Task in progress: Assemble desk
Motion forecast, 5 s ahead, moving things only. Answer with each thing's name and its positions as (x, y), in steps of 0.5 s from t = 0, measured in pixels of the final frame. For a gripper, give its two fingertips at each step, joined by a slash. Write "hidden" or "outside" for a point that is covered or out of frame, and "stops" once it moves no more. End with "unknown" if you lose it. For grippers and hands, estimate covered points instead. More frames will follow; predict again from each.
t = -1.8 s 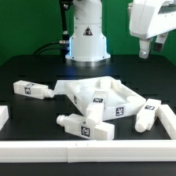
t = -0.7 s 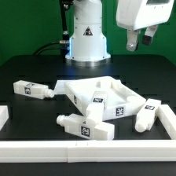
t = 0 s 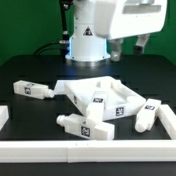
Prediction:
white desk leg: (97, 108) (97, 108) (97, 108) (97, 108) (97, 108) (97, 108) (99, 109) (105, 96) (111, 78) (138, 70) (146, 75)
gripper: (120, 59)/(137, 55) (118, 61)/(136, 56) (90, 79)/(116, 73) (81, 88)/(112, 84) (82, 91)/(113, 87) (81, 104)/(112, 102) (89, 105)/(109, 104) (92, 94)/(105, 93) (104, 74)/(117, 73) (127, 67)/(139, 66) (137, 68)/(149, 68)

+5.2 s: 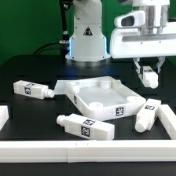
white desk leg: (149, 77) (147, 82) (145, 86) (146, 89) stops
white desk leg: (87, 127) (87, 127) (87, 127) (87, 127) (87, 127) (87, 127) (87, 127) (87, 127) (87, 127) (87, 127) (74, 123)
gripper: (143, 73)/(154, 73) (143, 76)/(154, 75) (141, 84)/(151, 83) (134, 84)/(154, 82) (123, 69)/(148, 66) (107, 74)/(133, 69) (100, 78)/(125, 71) (95, 101)/(119, 91) (90, 109)/(113, 97) (77, 136)/(100, 124) (82, 134)/(95, 127)

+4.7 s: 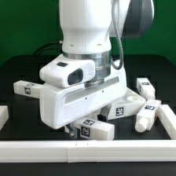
white desk leg: (87, 127) (66, 121) (50, 117) (42, 114) (37, 113) (39, 114) stops
gripper: (77, 136)/(99, 124) (78, 133)/(87, 128) (43, 118)/(54, 115) (36, 117)/(47, 115) (32, 115)/(43, 113) (21, 115)/(48, 111) (49, 93)/(80, 90) (60, 96)/(91, 94) (91, 95)/(122, 97) (118, 104)/(150, 108) (123, 111)/(155, 115)

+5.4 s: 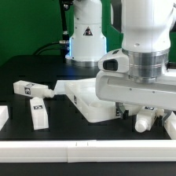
white desk leg: (148, 115) (145, 115) (148, 106) (154, 91) (171, 82) (170, 83) (170, 87) (167, 92) stops
white desk top: (103, 98) (97, 97) (95, 97) stops
gripper: (128, 119)/(158, 124) (136, 121)/(150, 123) (134, 107)/(148, 108) (143, 93)/(156, 94) (168, 87)/outside (169, 89)/outside (171, 91)/outside (165, 97)/outside (160, 96)/outside (141, 83)/(168, 81) (120, 81)/(147, 78)

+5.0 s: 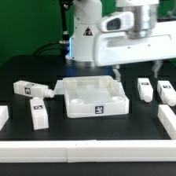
white desk top: (95, 97) (95, 97) (95, 97) (95, 97) (94, 97) (91, 95) (95, 87) (97, 86) (106, 88) (126, 99) (125, 111)
gripper: (120, 81)/(147, 78) (105, 81)/(131, 78) (99, 93)/(123, 90) (102, 95)/(126, 93) (103, 96)/(126, 94) (113, 95)/(117, 95) (123, 79)/(125, 79) (122, 79)/(124, 79) (129, 80)/(130, 80) (130, 85)/(130, 84) (129, 92)/(128, 92)

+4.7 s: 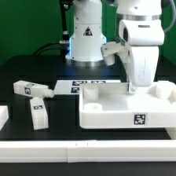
white desk top: (134, 105) (118, 115) (115, 123) (118, 126) (119, 127) stops
gripper: (132, 91)/(131, 90) (119, 98)/(118, 97) (116, 106)/(116, 105) (117, 109)/(116, 108) (117, 113)/(117, 111) (120, 115)/(117, 103) (122, 96)/(129, 85) (117, 84)/(137, 79) (120, 78)/(144, 76) (130, 84)/(154, 84) (128, 90)/(152, 89)

